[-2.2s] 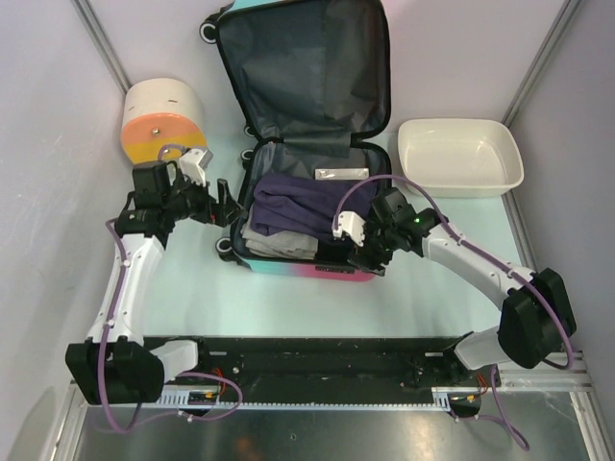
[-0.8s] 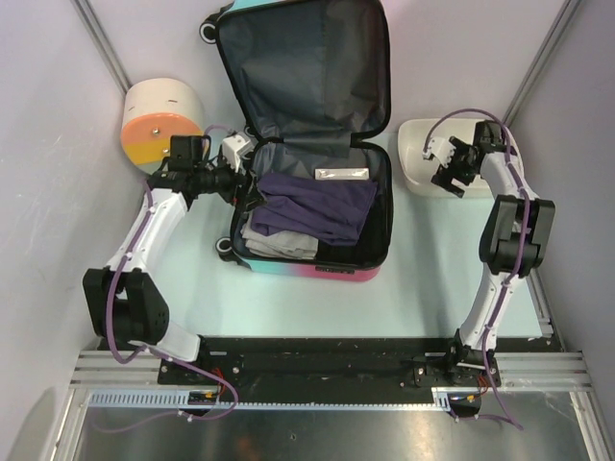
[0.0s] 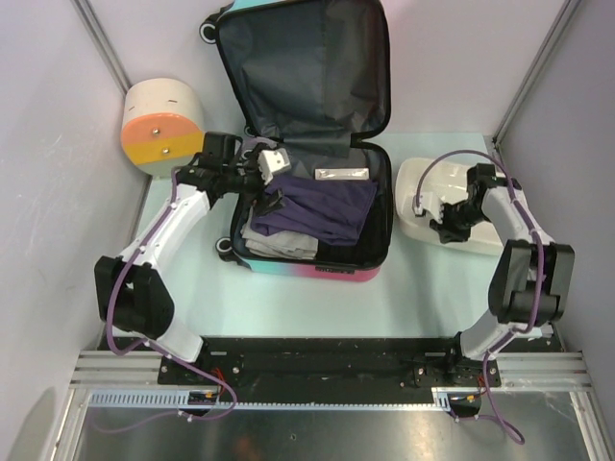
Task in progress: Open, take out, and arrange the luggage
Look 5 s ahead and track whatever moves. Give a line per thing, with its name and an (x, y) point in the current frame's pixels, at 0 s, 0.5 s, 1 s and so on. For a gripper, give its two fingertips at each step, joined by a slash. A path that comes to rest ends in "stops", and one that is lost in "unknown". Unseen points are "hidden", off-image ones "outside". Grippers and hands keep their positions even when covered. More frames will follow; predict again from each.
cream plastic tub: (460, 206) (462, 229) stops
navy folded garment: (313, 208) (313, 208) (313, 208) (313, 208) (311, 210) (310, 210) (311, 210) (311, 208) (314, 194) (360, 173) (425, 166)
robot's left gripper: (274, 175)/(285, 205) (299, 187)/(297, 220) (300, 194)/(300, 226) (296, 210)/(297, 240) (279, 171)/(286, 201) (286, 207)/(288, 236) (284, 208)/(286, 235) (284, 216)/(284, 222) (290, 193)/(290, 193) (320, 146)/(320, 146) (417, 147)/(417, 147)
robot's right gripper: (442, 241)/(442, 239) (440, 275)/(441, 247) (384, 232)/(398, 204) (327, 205)/(341, 184) (322, 235)/(325, 218) (326, 251)/(328, 227) (329, 248)/(330, 226) (332, 230)/(332, 229) (343, 198)/(343, 197) (378, 148)/(378, 147) (485, 134)/(486, 133)

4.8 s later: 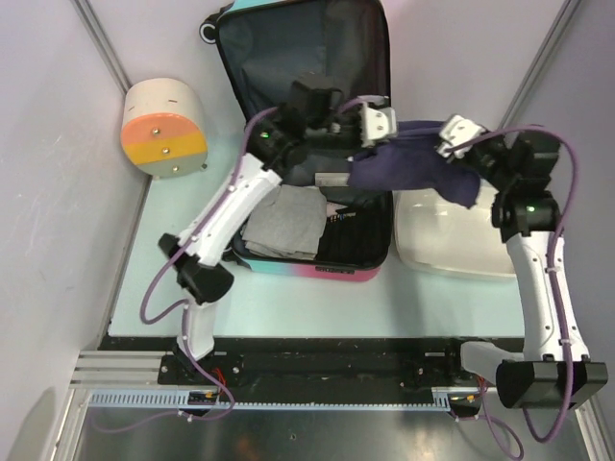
navy folded garment: (414, 160) (448, 177) (456, 218) (460, 222) (464, 229) (463, 234) stops
robot's left gripper: (386, 137)/(386, 137) (447, 150)/(447, 150) (423, 240)/(423, 240) (427, 244)/(427, 244) (415, 222)/(415, 252) (329, 168)/(345, 197) (259, 197)/(281, 212) (249, 198)/(273, 211) stops
robot's right gripper: (453, 127)/(455, 126) (510, 140)/(511, 139) (475, 246)/(475, 245) (480, 257)/(480, 256) (483, 266)/(489, 251) (490, 266)/(508, 236) (368, 222)/(386, 205) (319, 209)/(337, 207) (302, 213)/(317, 213) (307, 207)/(307, 207) (312, 197)/(313, 197)

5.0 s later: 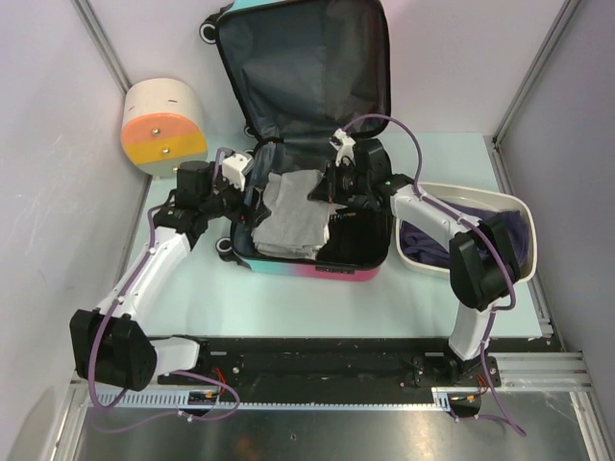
gray folded garment: (293, 211) (293, 215) (293, 215) (293, 215) (294, 212) (368, 214) (408, 215) (426, 216) stops
robot's left gripper: (246, 197)/(269, 211) (246, 198)/(269, 211) (246, 197)/(269, 211) (246, 198)/(269, 211) (246, 198)/(270, 211) (249, 198)/(271, 212) (254, 201)/(275, 213) (254, 198)/(275, 211) (254, 208)/(279, 216) (259, 224)/(287, 221) (267, 210)/(297, 214)
robot's right gripper: (312, 197)/(312, 197) (312, 202)/(326, 200) (315, 199)/(321, 198) (306, 201)/(322, 198) (317, 194)/(318, 194) (392, 191)/(393, 191) (453, 202)/(453, 202) (438, 205)/(463, 202) (414, 230)/(435, 230) (410, 219)/(432, 216) (378, 209)/(400, 204)

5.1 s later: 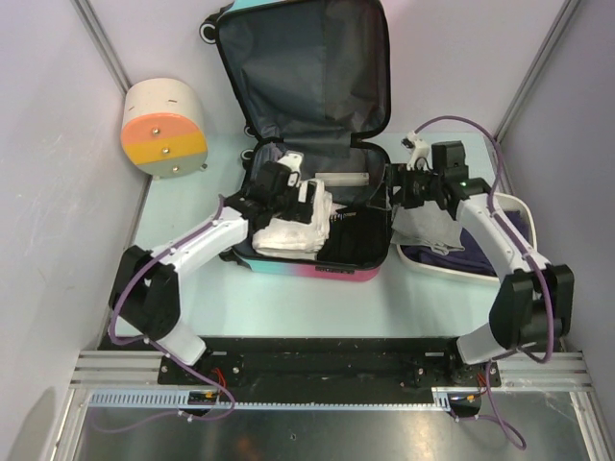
white folded towel: (292, 219) (292, 219) (286, 219) (285, 218) (283, 217) (281, 216) (278, 216) (278, 216) (281, 214) (292, 203) (392, 169)
robot's left gripper: (281, 204)/(311, 211) (305, 214)/(332, 223) (298, 210)/(319, 213) (294, 208)/(319, 208) (296, 208)/(311, 210) (296, 205)/(297, 205) (299, 204)/(300, 204) (287, 201)/(304, 199) (278, 200)/(292, 197) (260, 192)/(276, 190) (256, 173)/(277, 179)
robot's right gripper: (369, 203)/(390, 201) (378, 187)/(398, 195) (375, 188)/(395, 195) (338, 216)/(351, 217) (346, 227)/(357, 229) (331, 216)/(350, 219) (292, 217)/(310, 218) (283, 218)/(300, 222) (286, 214)/(301, 221) (289, 201)/(292, 202) (403, 168)/(406, 169)

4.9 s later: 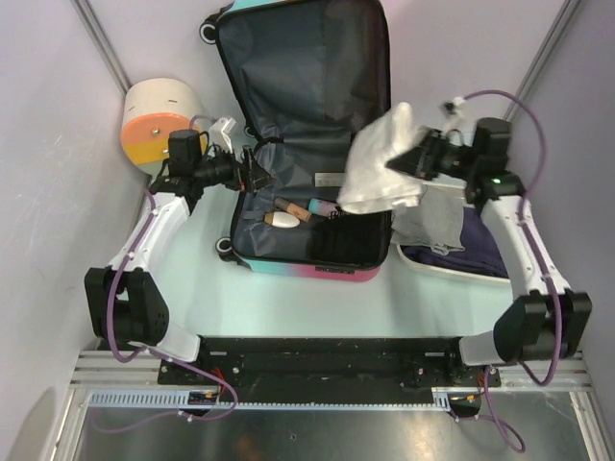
white folded towel: (381, 161) (470, 225) (473, 230) (474, 233) stops
black folded garment: (348, 237) (348, 237) (348, 237) (348, 237) (348, 237) (346, 235) (313, 234) (304, 233) (304, 234) (320, 224) (381, 207)
robot's left gripper: (255, 174)/(276, 178) (267, 176)/(285, 182) (269, 186)/(290, 195) (309, 223)/(331, 231) (331, 235)/(351, 234) (343, 230)/(348, 230) (310, 228)/(310, 228) (301, 228)/(301, 228) (303, 229)/(303, 229) (286, 222)/(306, 221) (278, 220)/(299, 221)
robot's right gripper: (387, 164)/(389, 165) (483, 224)/(486, 226) (481, 240)/(503, 242) (463, 199)/(494, 194) (412, 199)/(438, 193) (400, 200)/(425, 195) (352, 215)/(373, 209) (323, 233)/(345, 233) (312, 237)/(328, 240) (330, 223)/(331, 223) (394, 202)/(396, 202)

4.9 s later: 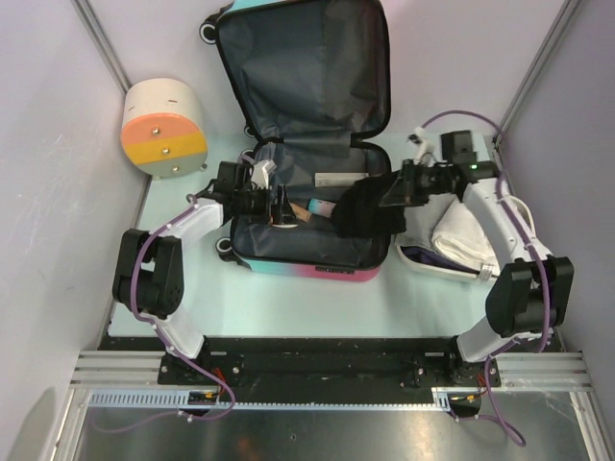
cream plastic tub: (465, 232) (465, 232) (465, 232) (465, 232) (465, 232) (476, 218) (464, 172) (456, 152) stops
navy folded garment: (463, 237) (463, 237) (463, 237) (463, 237) (463, 237) (473, 222) (461, 177) (454, 159) stops
gray folded garment: (427, 217) (427, 217) (427, 217) (427, 217) (427, 217) (438, 199) (428, 157) (421, 141) stops
white folded towel: (475, 235) (475, 235) (476, 237) (477, 237) (477, 237) (485, 224) (472, 171) (463, 151) stops
black folded garment: (369, 206) (462, 215) (472, 225) (477, 230) (477, 230) (488, 214) (472, 160) (463, 139) stops
robot's left gripper: (278, 220)/(299, 221) (277, 220)/(298, 222) (274, 218)/(295, 222) (271, 205)/(293, 213) (271, 203)/(293, 211) (262, 193)/(284, 200) (243, 189)/(266, 193) (179, 167)/(207, 160) (146, 158)/(166, 148) (168, 179)/(179, 172) (172, 179)/(180, 173)
robot's right gripper: (382, 204)/(383, 204) (482, 221)/(484, 222) (481, 227)/(500, 233) (457, 231)/(481, 218) (444, 289)/(457, 272) (458, 254)/(458, 254) (461, 198)/(461, 198) (449, 190)/(453, 168) (454, 171)/(476, 143) (440, 160)/(471, 140) (429, 164)/(461, 144)

